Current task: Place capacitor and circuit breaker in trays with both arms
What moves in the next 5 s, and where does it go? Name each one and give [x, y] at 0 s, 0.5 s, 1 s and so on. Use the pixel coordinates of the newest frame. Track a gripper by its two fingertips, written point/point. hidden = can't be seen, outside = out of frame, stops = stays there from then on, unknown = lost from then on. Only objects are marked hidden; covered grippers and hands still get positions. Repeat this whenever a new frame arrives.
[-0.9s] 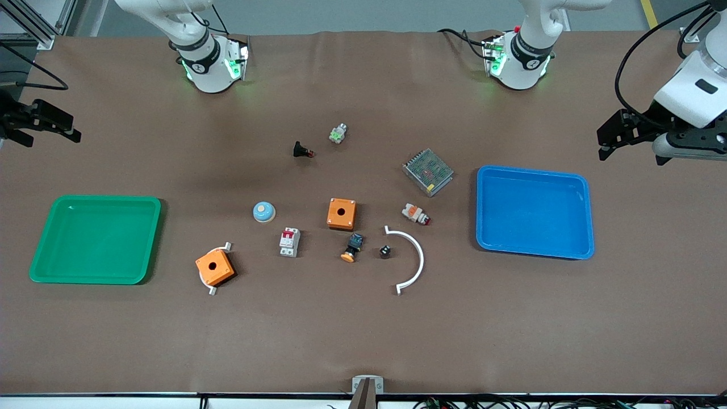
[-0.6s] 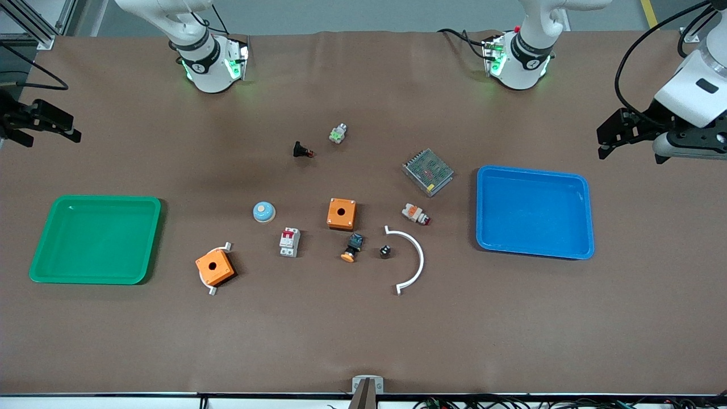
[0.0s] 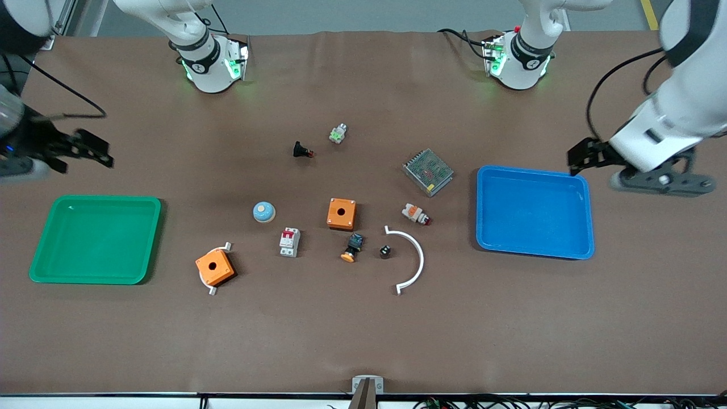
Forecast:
white circuit breaker with red switches: [290, 242] [290, 242] [290, 242] [290, 242] [290, 242] [238, 240] [172, 238] [106, 237] [111, 234] stops
small black capacitor: [385, 251] [385, 251] [385, 251] hidden hidden hidden hidden hidden [508, 235] [548, 224] [547, 222]
robot's left gripper: [572, 173]/[619, 177] [466, 206]/[506, 207] [395, 231]/[429, 233] [367, 245]/[397, 250] [369, 248]/[396, 253] [377, 251]/[390, 254] [382, 258]/[393, 259] [433, 255]/[446, 254] [507, 241]/[520, 240] [547, 230]/[559, 230] [539, 224]/[550, 224]
robot's right gripper: [70, 170]/[112, 164] [178, 212]/[214, 211] [254, 234]/[284, 236] [275, 239]/[301, 241] [286, 240]/[298, 241] [243, 236]/[257, 236] [138, 237]/[153, 232] [86, 237]/[100, 231] [97, 235]/[109, 228] [100, 239]/[116, 229] [79, 251]/[107, 232]

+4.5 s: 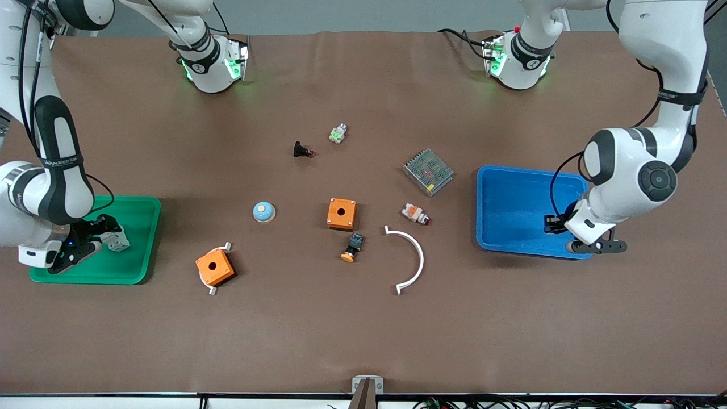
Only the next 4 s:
robot's left gripper: [547, 230]/[559, 230] [539, 224]/[550, 224] [536, 230]/[559, 230] [538, 234]/[573, 236] [577, 221]/[619, 224] [607, 190]/[656, 193] [613, 182]/[665, 186] [622, 161]/[676, 165] [620, 153]/[673, 157]
robot's right gripper: [100, 239]/[117, 229] [78, 251]/[106, 233] [85, 224]/[120, 215] [68, 183]/[110, 179] [56, 164]/[100, 162] [63, 157]/[106, 156] [58, 152]/[102, 152] [50, 148]/[94, 146] [48, 148]/[93, 144]

